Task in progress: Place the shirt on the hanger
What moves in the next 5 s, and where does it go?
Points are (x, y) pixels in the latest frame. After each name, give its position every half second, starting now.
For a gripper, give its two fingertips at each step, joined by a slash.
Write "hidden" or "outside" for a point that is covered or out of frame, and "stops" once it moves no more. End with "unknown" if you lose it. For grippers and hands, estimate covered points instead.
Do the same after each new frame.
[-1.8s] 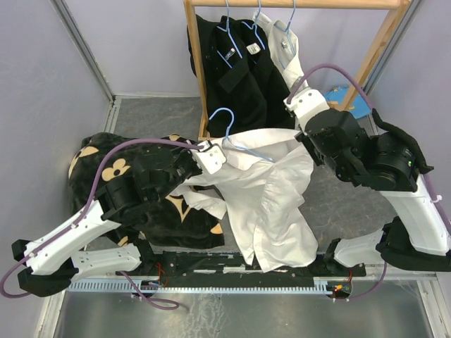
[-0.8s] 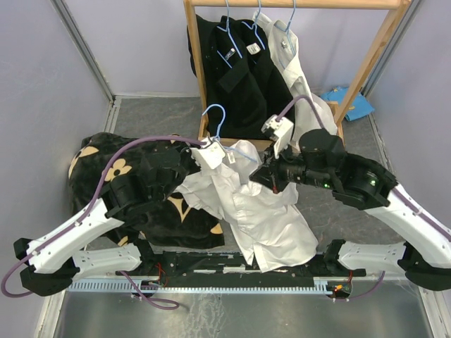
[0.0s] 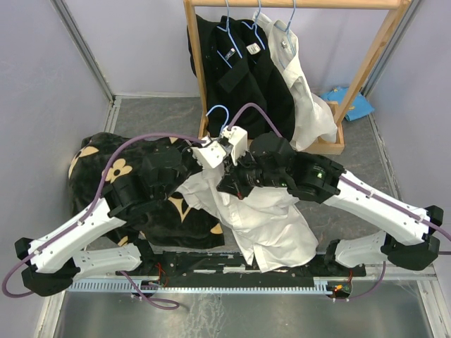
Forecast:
white shirt: (254, 206) (252, 207) (252, 209) (253, 211) (254, 213) (255, 215) (255, 217) stops
light blue wire hanger: (221, 146) (222, 152) (223, 162) (227, 172) (231, 182) (234, 189) (235, 191) (237, 191) (239, 188) (238, 180) (235, 180)
robot's left gripper: (198, 145)/(198, 145) (198, 151)/(198, 151) (201, 160)/(201, 160) (206, 169)/(206, 169) (212, 177)/(212, 177) (216, 184)/(216, 184) (218, 187)/(218, 187) (212, 184)/(212, 184) (181, 165)/(191, 183) (209, 159)/(222, 185) (222, 159)/(231, 174)
robot's right gripper: (218, 188)/(218, 188) (227, 202)/(235, 185) (257, 204)/(266, 183) (280, 201)/(293, 179) (280, 214)/(290, 190) (276, 221)/(281, 196) (266, 218)/(270, 200) (263, 205)/(263, 205) (276, 205)/(276, 205) (271, 197)/(271, 197) (266, 198)/(266, 198)

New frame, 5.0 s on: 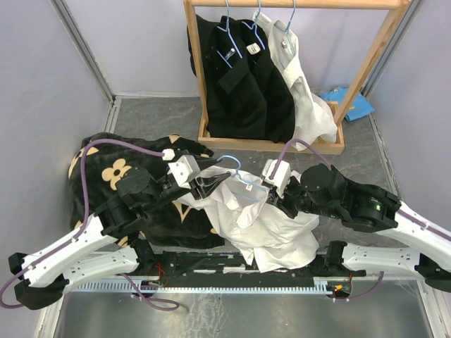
white shirt: (258, 218) (258, 218) (256, 214) (255, 212) (265, 207) (273, 205) (275, 207) (277, 208) (280, 211) (283, 214) (279, 218)
light blue wire hanger: (235, 180) (234, 180) (233, 177) (243, 179) (271, 178) (291, 178) (296, 181) (301, 184) (305, 189) (309, 195) (294, 199)
robot's left gripper: (223, 160)/(231, 173) (227, 167)/(228, 167) (217, 155)/(217, 155) (204, 151)/(214, 165) (197, 160)/(208, 188) (189, 151)/(206, 177) (206, 156)/(221, 179) (204, 148)/(204, 148) (202, 145)/(202, 145) (190, 146)/(203, 162) (194, 149)/(211, 174)
robot's right gripper: (266, 199)/(266, 199) (265, 200)/(265, 200) (264, 198)/(264, 198) (272, 195)/(272, 195) (291, 199)/(291, 199) (320, 198)/(320, 198) (320, 200)/(320, 200) (321, 203)/(321, 203) (327, 209)/(327, 209) (330, 213)/(330, 213) (328, 214)/(328, 214)

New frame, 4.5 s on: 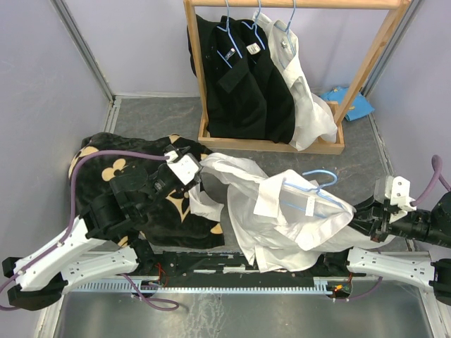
white shirt: (283, 215) (279, 218) (275, 221) (271, 224) stops
light blue wire hanger: (309, 196) (292, 199) (275, 203) (258, 206) (258, 206) (257, 207) (256, 207) stops
robot's left gripper: (191, 147)/(204, 163) (193, 149)/(211, 174) (194, 161)/(206, 193) (219, 177)/(221, 207) (218, 178)/(219, 210) (207, 169)/(211, 206) (227, 179)/(226, 215) (231, 186)/(230, 218) (234, 189)/(232, 215) (235, 188)/(233, 218) (236, 194)/(234, 213)
robot's right gripper: (330, 215)/(330, 215) (328, 211)/(328, 211) (306, 211)/(306, 211) (287, 221)/(287, 221) stops

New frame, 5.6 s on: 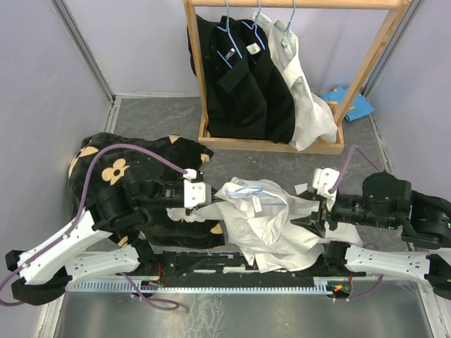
white shirt: (268, 224) (263, 222) (258, 221) stops
light blue wire hanger: (249, 196) (233, 198) (220, 208) (214, 210) (214, 210) (212, 210) (210, 211) (211, 211) (212, 212) (214, 211) (216, 213)
robot's left gripper: (228, 197)/(228, 197) (207, 196)/(207, 196) (201, 203)/(201, 203) (196, 204)/(196, 204) (196, 204)/(196, 204) (193, 204)/(193, 204) (192, 204)/(192, 204) (195, 204)/(195, 204) (195, 205)/(195, 205) (197, 205)/(197, 205) (199, 206)/(199, 206)
robot's right gripper: (290, 221)/(294, 198) (307, 223)/(317, 196) (309, 217)/(320, 192) (306, 219)/(316, 196) (321, 199)/(321, 199) (322, 197)/(329, 186) (319, 210)/(329, 181) (286, 212)/(293, 181) (281, 212)/(286, 184) (283, 210)/(285, 191) (275, 220)/(277, 193)

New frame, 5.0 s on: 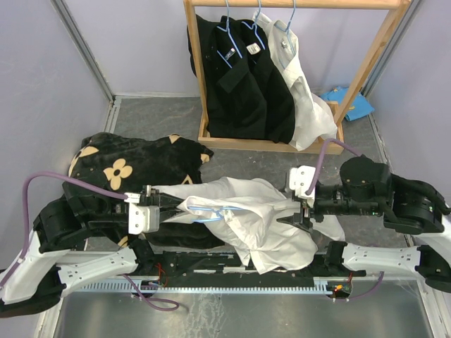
white shirt: (256, 220) (256, 220) (258, 216) (261, 212) (270, 211) (289, 200) (329, 171) (371, 138) (384, 129) (370, 141) (356, 153)
light blue wire hanger: (216, 213) (220, 209) (237, 184) (255, 173) (273, 168) (315, 151) (354, 123) hidden hidden hidden (342, 96)
robot's left gripper: (199, 206)/(199, 206) (200, 206)/(200, 206) (203, 179)/(207, 209) (200, 182)/(211, 211) (212, 188)/(228, 208) (222, 181)/(241, 197) (219, 175)/(241, 187) (218, 174)/(240, 186) (219, 175)/(241, 187) stops
robot's right gripper: (276, 220)/(278, 192) (274, 211)/(274, 211) (285, 208)/(285, 208) (295, 207)/(295, 207) (306, 209)/(306, 209) (333, 210)/(333, 210) (382, 161)/(382, 161) (441, 132)/(441, 132) outside outside (368, 151)/(368, 151)

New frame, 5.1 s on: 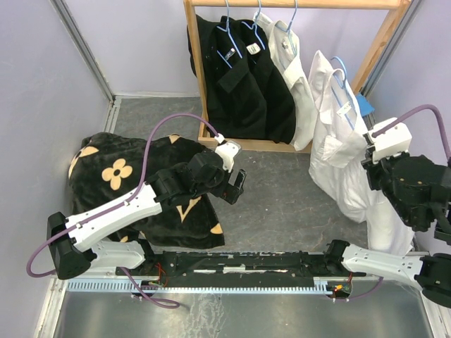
white shirt: (352, 156) (343, 156) (344, 155) (345, 154) (343, 150) (341, 139) (338, 124) (333, 129) (333, 134) stops
light blue wire hanger: (342, 96) (331, 90) (353, 82) (368, 75) (346, 68) (335, 52) (334, 32) (326, 37) stops
robot's left gripper: (221, 176)/(242, 190) (219, 177)/(239, 191) (218, 178)/(238, 193) (219, 180)/(239, 195) (221, 181)/(240, 198) (219, 179)/(237, 197) (218, 180)/(237, 198) (217, 181)/(235, 199) (215, 181)/(234, 198) (213, 185)/(231, 202) (212, 185)/(231, 203)
robot's right gripper: (367, 153)/(367, 153) (340, 148)/(340, 148) (348, 138)/(348, 138) (384, 138)/(384, 138) (353, 131)/(353, 131) (345, 103)/(345, 103) (348, 79)/(348, 79) (339, 93)/(352, 90) (354, 131)/(382, 133) (332, 193)/(351, 209) (333, 185)/(346, 206)

